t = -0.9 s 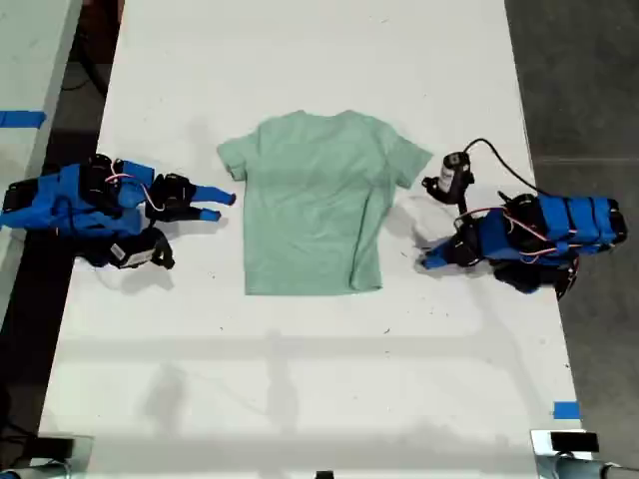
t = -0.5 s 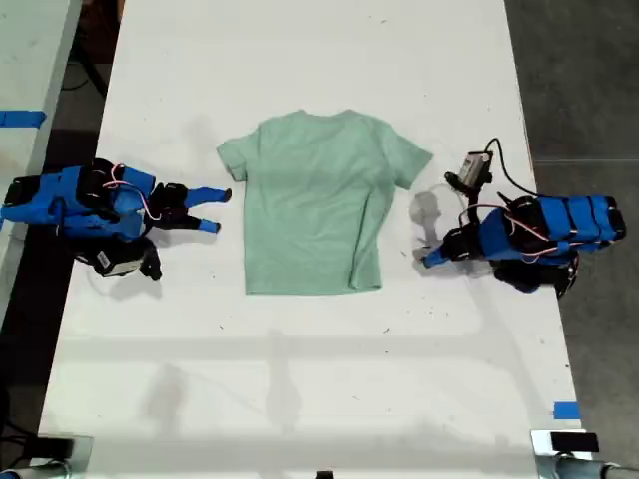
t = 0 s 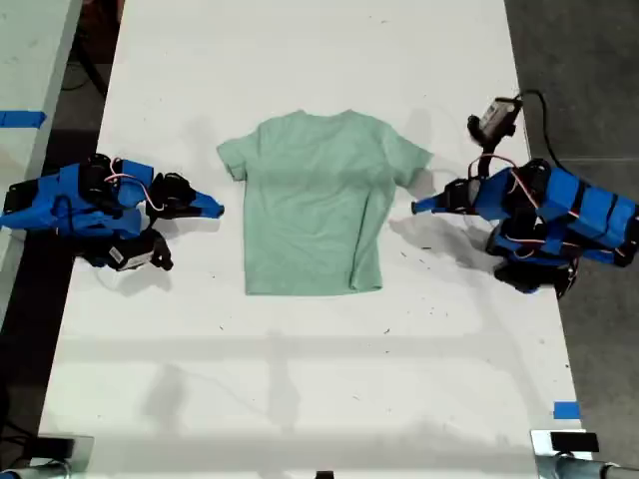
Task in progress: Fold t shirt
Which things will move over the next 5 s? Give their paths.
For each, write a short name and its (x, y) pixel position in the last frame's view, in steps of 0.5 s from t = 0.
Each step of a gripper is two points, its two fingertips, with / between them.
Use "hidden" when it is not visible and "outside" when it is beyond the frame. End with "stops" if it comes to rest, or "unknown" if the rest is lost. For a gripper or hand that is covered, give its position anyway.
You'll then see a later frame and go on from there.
robot's left gripper: (222, 216)/(222, 215) (222, 216)/(222, 216) (222, 217)/(222, 217) (221, 217)/(222, 217) (221, 218)/(222, 218) (221, 219)/(221, 219) (221, 219)/(221, 219) (221, 205)/(221, 205) (219, 193)/(219, 193) stops
robot's right gripper: (433, 208)/(420, 205) (442, 173)/(423, 166) (436, 155)/(421, 149) (424, 135)/(422, 134) (350, 145)/(348, 144) (330, 171)/(316, 171) (382, 159)/(373, 157) (425, 238)/(424, 238) (431, 236)/(429, 236) stops

